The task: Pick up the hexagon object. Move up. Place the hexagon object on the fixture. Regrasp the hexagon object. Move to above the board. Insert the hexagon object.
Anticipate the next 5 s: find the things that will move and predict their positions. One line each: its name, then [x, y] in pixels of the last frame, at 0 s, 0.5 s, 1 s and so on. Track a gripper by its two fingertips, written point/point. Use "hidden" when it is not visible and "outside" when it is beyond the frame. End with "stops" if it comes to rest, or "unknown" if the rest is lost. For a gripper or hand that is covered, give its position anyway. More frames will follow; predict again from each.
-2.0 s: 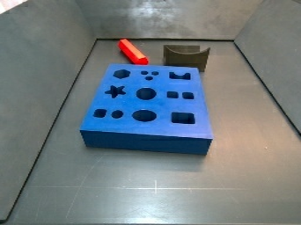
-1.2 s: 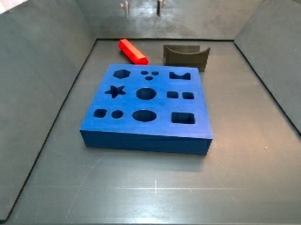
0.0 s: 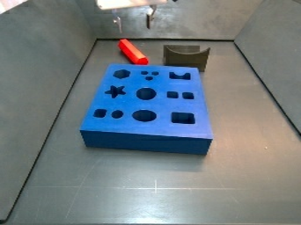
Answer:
red hexagonal peg: [133, 52] [133, 52] [133, 52] [133, 52] [133, 52] [134, 51] [135, 50] [136, 47] [135, 37] [135, 22] [135, 7]
gripper: [148, 29]/[123, 33] [149, 43]/[125, 46] [147, 56]/[124, 60] [144, 51]/[121, 56] [140, 56]/[126, 59] [139, 56]/[129, 58] [140, 54]/[130, 57] [141, 51]/[131, 53] [140, 39]/[129, 42] [140, 27]/[129, 30] [139, 9]/[128, 12]

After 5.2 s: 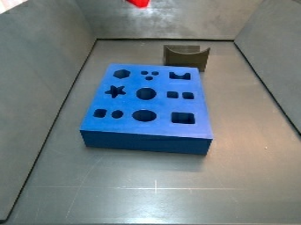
red hexagonal peg: [135, 0] [145, 1] [154, 2] [166, 2] [180, 1] [184, 1] [188, 2] [190, 10] [189, 35] [188, 42] [188, 44]
gripper: [139, 1]/[127, 3] [149, 1]/[135, 3] [162, 5]/[147, 5] [174, 6]/[160, 7] [186, 6]/[172, 7] [198, 6]/[183, 7] [199, 6]/[185, 7] [197, 20]/[183, 20] [195, 45]/[182, 44] [194, 53]/[182, 53] [204, 47]/[176, 46]

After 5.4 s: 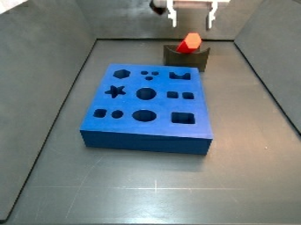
gripper: [208, 29]/[178, 29] [215, 11]/[182, 9] outside outside outside outside outside outside outside [210, 20]/[178, 21] [206, 41]/[176, 42]

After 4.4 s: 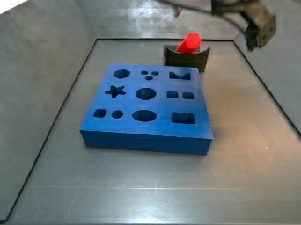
red hexagonal peg: [188, 46] [188, 46] [190, 45] [199, 22] [204, 7] hidden hidden [146, 2] [145, 5] [139, 8] [131, 13]
gripper: [210, 15]/[178, 16] [207, 37]/[176, 39] [199, 44]/[185, 44] [209, 20]/[194, 20] outside outside outside outside outside outside outside

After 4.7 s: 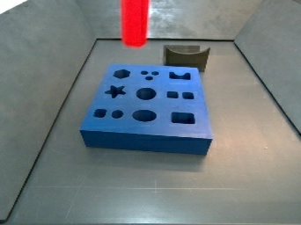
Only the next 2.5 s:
red hexagonal peg: [135, 10] [128, 15] [125, 18] [122, 25] [121, 35] [122, 46]
gripper: outside outside outside [137, 4]/outside [127, 25]/[111, 20] [131, 35]/[117, 30]

